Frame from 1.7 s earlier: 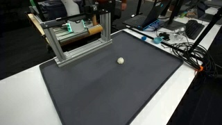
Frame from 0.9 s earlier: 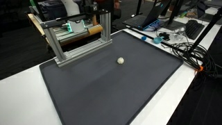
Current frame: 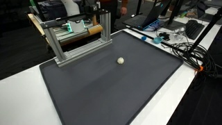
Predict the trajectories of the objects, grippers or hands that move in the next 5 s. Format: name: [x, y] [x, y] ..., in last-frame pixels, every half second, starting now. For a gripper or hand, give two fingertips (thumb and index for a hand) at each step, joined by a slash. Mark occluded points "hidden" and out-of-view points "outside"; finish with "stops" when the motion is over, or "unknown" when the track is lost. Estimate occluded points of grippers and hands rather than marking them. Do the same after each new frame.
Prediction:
human hand: [122, 13]/[123, 15] [117, 8]/[119, 10] [116, 8]/[118, 10] [112, 9]/[114, 11] [113, 11]/[115, 13] [114, 12]/[116, 13] [114, 11]/[116, 13] stops
gripper: outside outside outside outside outside [83, 0]/outside [84, 1]/[97, 1] [86, 7]/[98, 6] [87, 8]/[99, 7] [87, 9]/[99, 8] [88, 9]/[97, 8]

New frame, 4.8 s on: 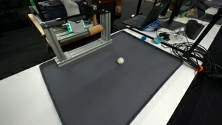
wooden hand roller: [95, 25] [95, 25] [96, 24] [104, 20] [111, 15] [116, 19] [116, 23] [115, 31] [117, 37] [120, 43] [124, 49]
human hand: [116, 12]/[118, 14] [116, 12]/[117, 14] [116, 12]/[118, 14] [118, 11]/[120, 12] [121, 9]/[122, 11] [127, 11]/[129, 13] [121, 8]/[123, 10] [123, 10]/[125, 12] [127, 13]/[128, 15] [129, 14]/[130, 16] outside
gripper: [88, 9]/[98, 8] [88, 9]/[97, 8] [90, 9]/[96, 8] [92, 5]/[98, 4] outside outside outside [114, 15]/[120, 14] [115, 20]/[121, 18] [119, 28]/[125, 26] [123, 34]/[129, 32]

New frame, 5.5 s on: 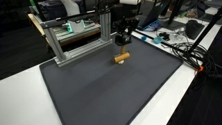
wooden hand roller: [122, 54] [122, 56] [123, 54] [123, 51] [124, 49] [123, 52] [123, 54] [122, 55] [120, 54] [118, 53] [117, 51]
gripper: [121, 40]/[127, 38] [122, 42]/[128, 41] [124, 47]/[130, 46] [125, 42]/[132, 40] [123, 34]/[128, 32] [121, 37]/[127, 35] [121, 41]/[127, 39] [122, 42]/[128, 40] [122, 42]/[128, 41] [119, 44]/[124, 42] [118, 37]/[124, 35]

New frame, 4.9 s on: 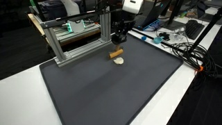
wooden hand roller: [117, 51] [119, 51] [120, 54] [122, 59] [123, 59] [121, 58] [120, 57] [117, 56] [115, 55] [114, 46] [118, 45]
gripper: [117, 39]/[123, 38] [119, 35]/[125, 33] [120, 40]/[126, 39] [122, 45]/[128, 43] [125, 50]/[131, 48] [124, 43]/[130, 41] [121, 45]/[126, 43] [120, 46]/[126, 44] [118, 47]/[124, 45] [113, 33]/[117, 31] [127, 27]/[129, 24]

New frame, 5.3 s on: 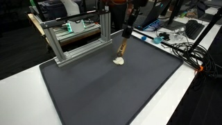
wooden hand roller: [122, 48] [123, 53] [123, 58] [122, 59] [120, 60] [117, 59] [115, 59] [116, 58] [120, 50] [119, 51] [117, 56]
gripper: [128, 31]/[130, 29] [129, 43]/[130, 40] [131, 47]/[131, 43] [131, 47]/[131, 43] [128, 48]/[129, 44] [124, 48]/[127, 45] [122, 48]/[125, 45] [121, 48]/[124, 45] [126, 33]/[129, 31] [123, 33]/[126, 30] [113, 42]/[118, 39]

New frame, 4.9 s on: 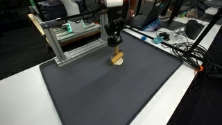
wooden hand roller: [117, 56] [118, 57] [126, 60] [126, 58] [121, 52] [121, 50] [122, 50] [121, 54] [121, 58] [120, 54] [118, 51]
gripper: [114, 41]/[118, 39] [116, 43]/[120, 40] [123, 47]/[127, 44] [125, 46]/[131, 43] [116, 35]/[123, 32] [118, 36]/[126, 35] [120, 33]/[127, 34] [119, 42]/[126, 42] [118, 44]/[125, 44] [119, 43]/[126, 43] [117, 42]/[124, 42]

